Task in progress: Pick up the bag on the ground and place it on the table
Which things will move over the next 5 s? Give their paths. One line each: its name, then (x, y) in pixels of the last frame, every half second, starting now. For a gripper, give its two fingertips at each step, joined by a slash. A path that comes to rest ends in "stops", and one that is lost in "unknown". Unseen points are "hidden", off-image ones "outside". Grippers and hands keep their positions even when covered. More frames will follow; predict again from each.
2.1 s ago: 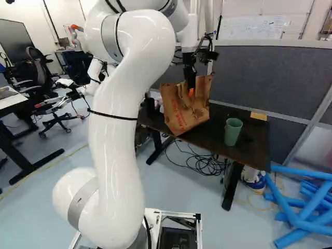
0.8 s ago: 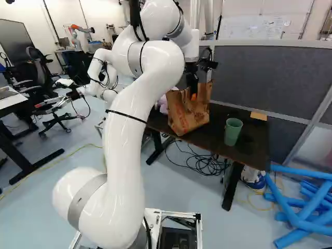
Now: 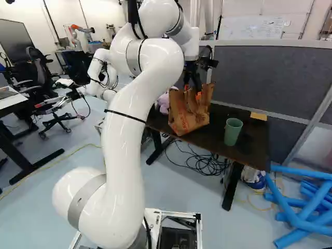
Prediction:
brown paper bag: (189, 109) (189, 109) (189, 109) (189, 109) (189, 109) (189, 109) (189, 108) (190, 103) (190, 101) stops

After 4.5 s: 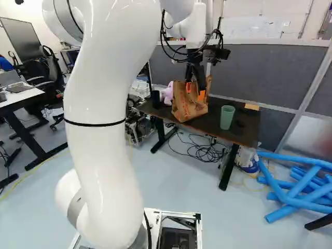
black gripper with orange fingertips: (188, 93)/(200, 101) (187, 93)/(199, 102) (185, 94)/(198, 103) (181, 96)/(197, 106) (175, 98)/(193, 109) (169, 101)/(188, 112) (166, 104)/(183, 114) (161, 107)/(179, 116) (158, 111)/(176, 120) (155, 115)/(173, 123) (151, 117)/(170, 125)

